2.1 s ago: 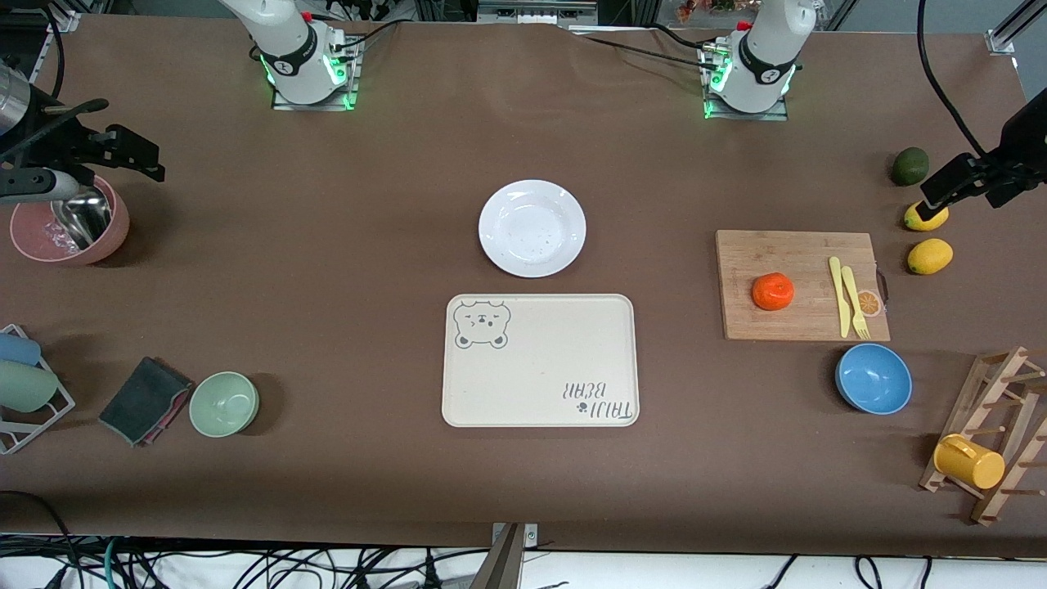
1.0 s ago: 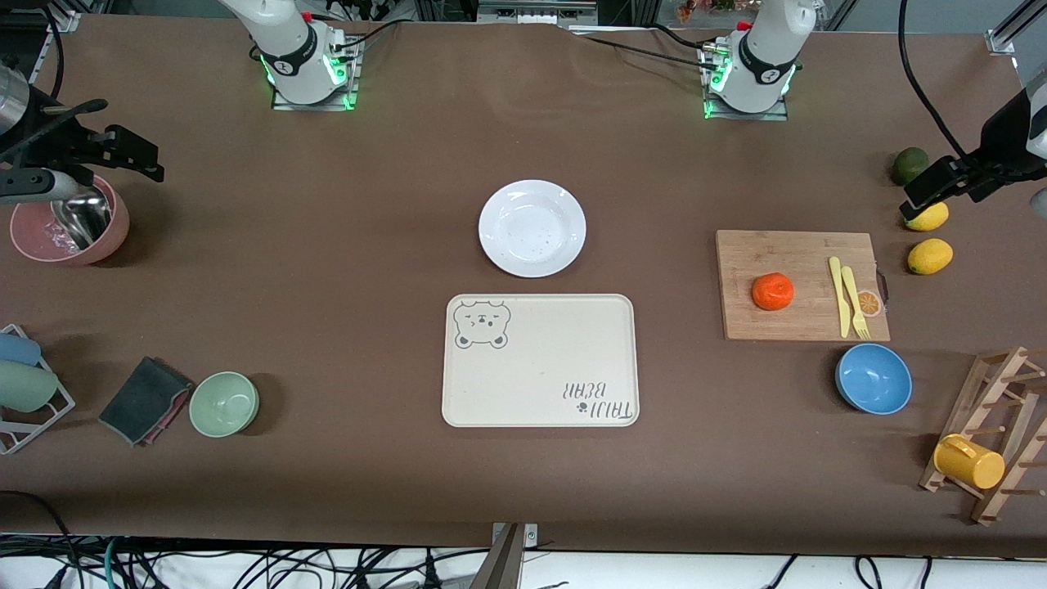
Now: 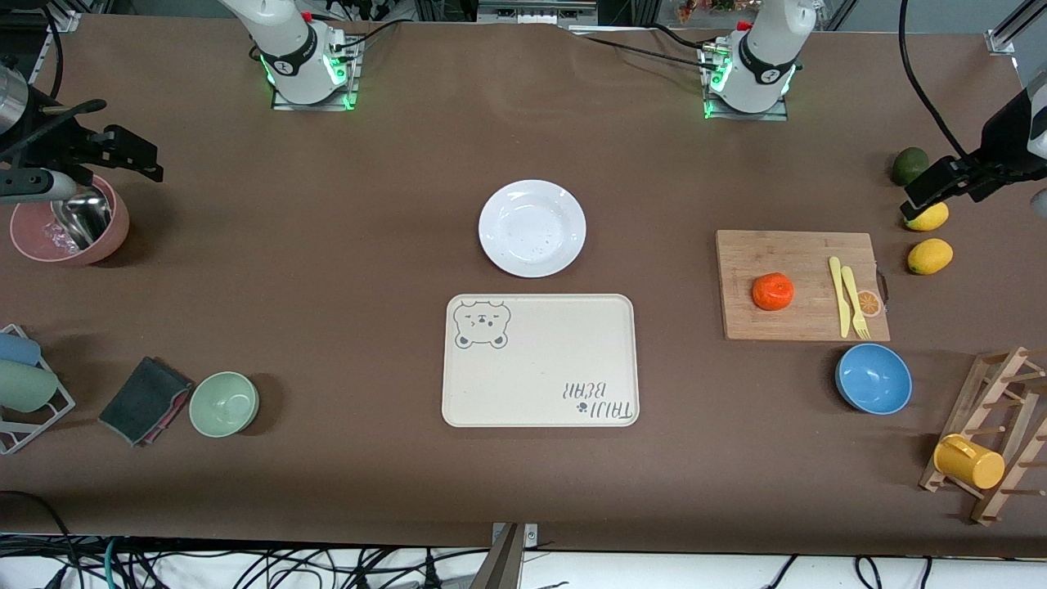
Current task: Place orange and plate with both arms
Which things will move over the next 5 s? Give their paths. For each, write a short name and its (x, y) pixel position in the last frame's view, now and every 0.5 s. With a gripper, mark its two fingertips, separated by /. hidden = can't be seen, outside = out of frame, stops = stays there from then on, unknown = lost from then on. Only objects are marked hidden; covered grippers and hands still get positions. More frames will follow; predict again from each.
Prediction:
robot's left gripper: (907, 213)/(968, 196) (907, 213)/(969, 196) (907, 213)/(969, 196) (907, 213)/(968, 197) (906, 214)/(967, 197) (905, 217)/(966, 200) (894, 225)/(954, 209) (874, 232)/(934, 218) (841, 259)/(896, 246) (835, 260)/(888, 253) (804, 277)/(851, 271)

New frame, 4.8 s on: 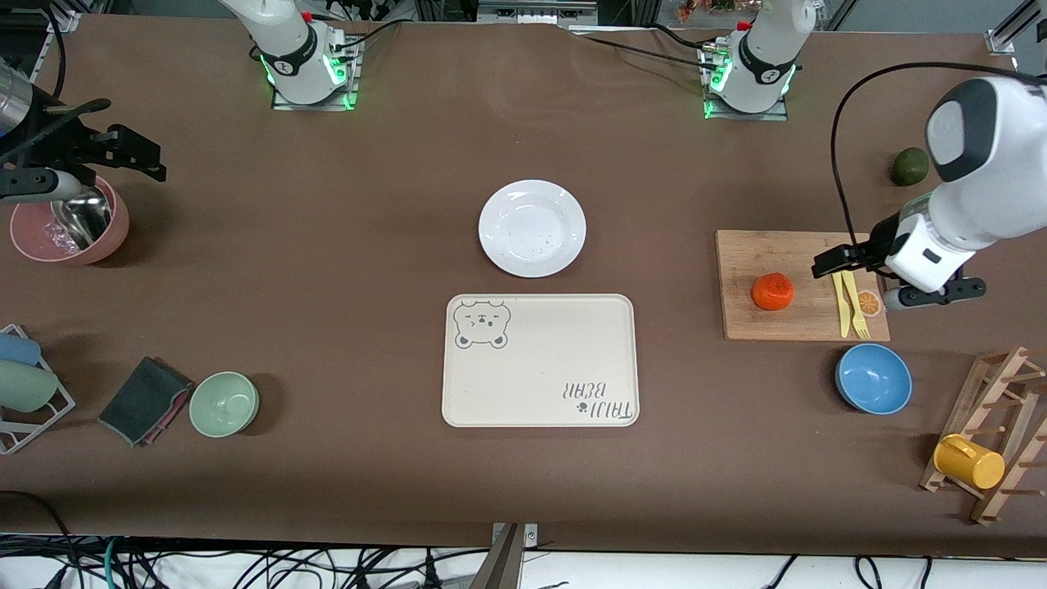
robot's left gripper: (817, 271)/(865, 265) (774, 277)/(818, 273) (761, 287)/(804, 284) (750, 294)/(791, 291) (754, 296)/(794, 293) (759, 299)/(800, 296) (755, 295)/(794, 292) (759, 297)/(788, 295) (706, 289)/(738, 287) (596, 251)/(628, 249) (528, 233)/(558, 231)

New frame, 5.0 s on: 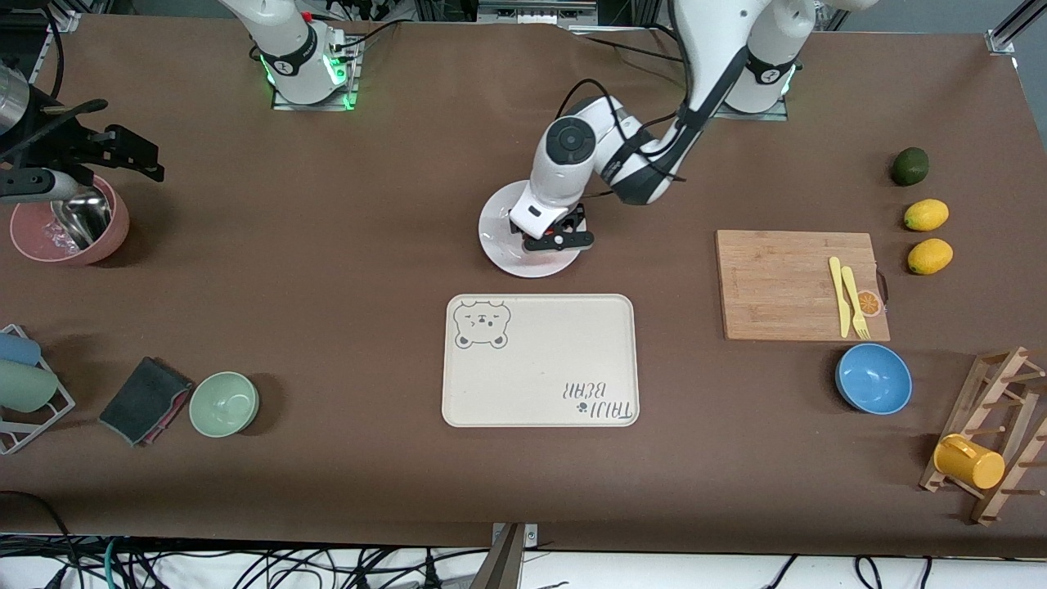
robot's left gripper: (525, 233)/(556, 230) (517, 234)/(547, 230) (537, 262)/(578, 251) (690, 287)/(740, 275) (829, 251)/(886, 237) (879, 222)/(940, 210) (930, 191)/(995, 180) (927, 201)/(991, 189) stops
robot's right gripper: (94, 179)/(158, 175) (95, 179)/(160, 175) (99, 180)/(163, 176) (176, 200)/(234, 189) (314, 255)/(356, 245) (441, 272)/(475, 268) (469, 252)/(493, 243) (470, 242)/(491, 232) (481, 244)/(499, 235) (496, 238)/(506, 233) (502, 241)/(503, 240)

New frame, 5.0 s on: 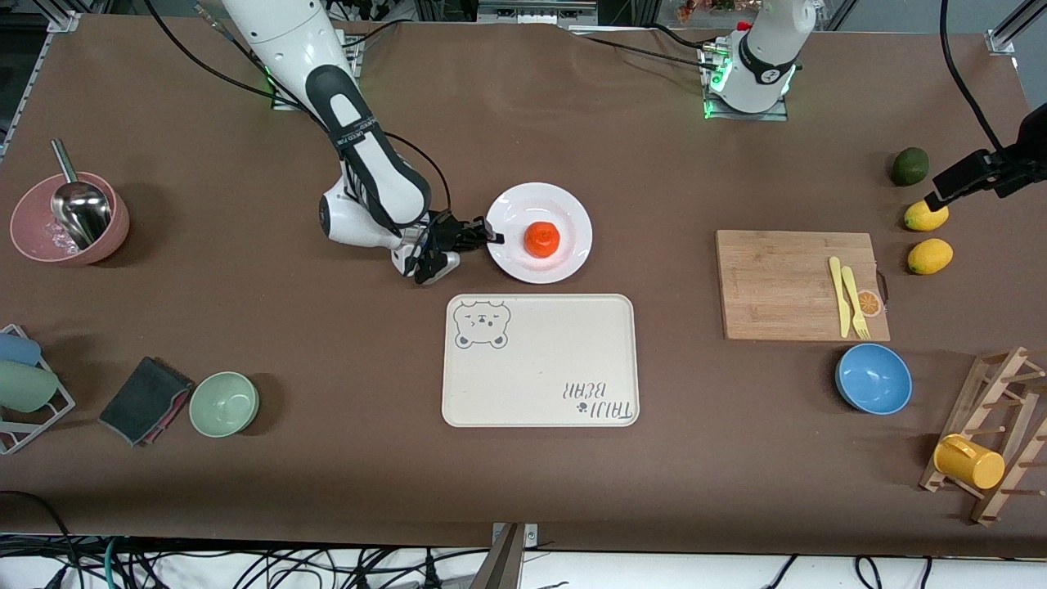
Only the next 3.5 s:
orange: (542, 239) (542, 294) (546, 337) (555, 347) stops
white plate: (538, 232) (540, 288) (546, 330) (554, 339) stops
robot's right gripper: (502, 240)/(503, 240) (500, 287)/(501, 287) (497, 343)/(498, 342) (523, 332)/(526, 332) (490, 350)/(516, 338) (428, 355)/(466, 331) (273, 317)/(324, 292) (155, 257)/(213, 243)

